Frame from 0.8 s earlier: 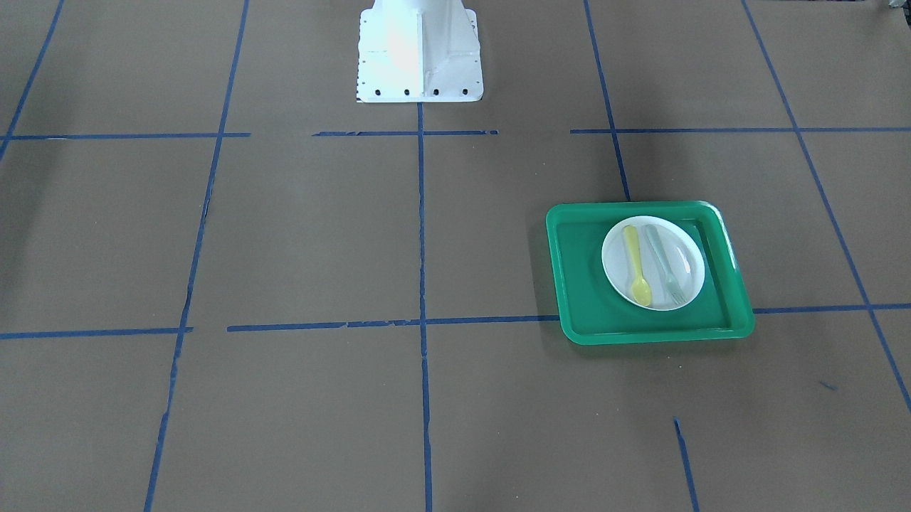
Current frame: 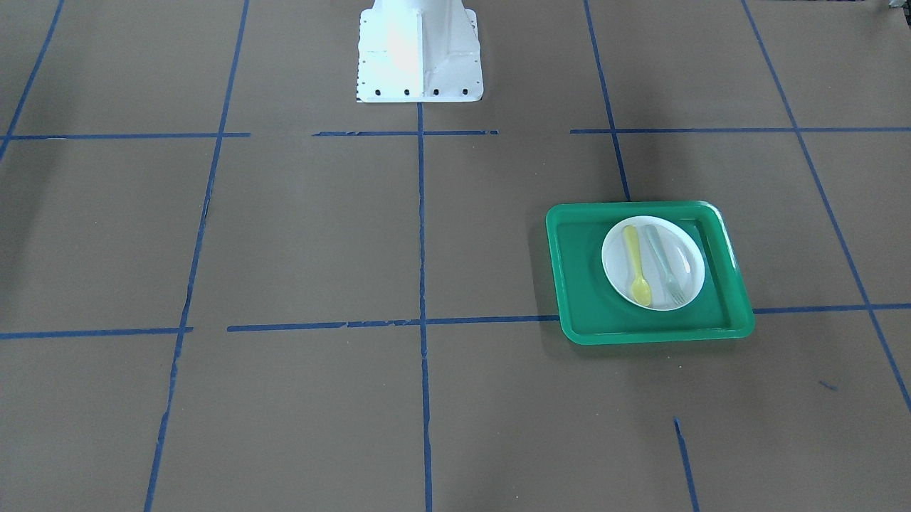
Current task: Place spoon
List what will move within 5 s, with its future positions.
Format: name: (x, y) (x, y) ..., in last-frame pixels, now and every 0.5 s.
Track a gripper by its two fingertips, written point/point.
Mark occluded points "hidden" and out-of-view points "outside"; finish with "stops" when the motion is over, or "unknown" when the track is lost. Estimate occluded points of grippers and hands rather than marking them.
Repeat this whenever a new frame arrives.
black robot gripper: outside outside outside outside (649, 252)/(666, 252) (636, 253)/(653, 253) (623, 255)/(641, 255) (624, 259)/(643, 259) (628, 259)/(640, 259) (634, 259)/(644, 259) (640, 260)/(651, 260)

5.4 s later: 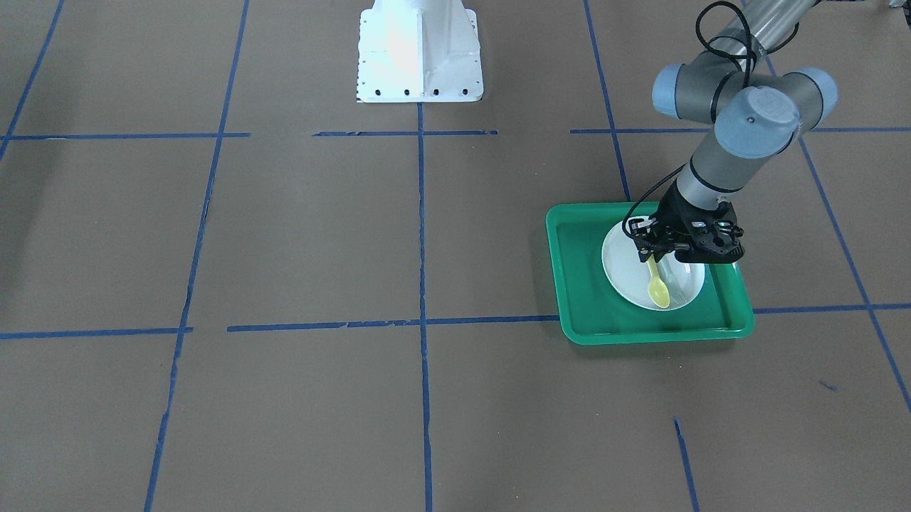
yellow plastic spoon: (653, 269) (611, 265) (591, 262) (585, 261) stops
black robot gripper: (645, 260)/(656, 260) (602, 257)/(614, 257) (583, 256)/(594, 256) (578, 255)/(588, 255) (574, 254)/(587, 254) (571, 252)/(588, 252) (571, 250)/(588, 250) outside outside outside outside

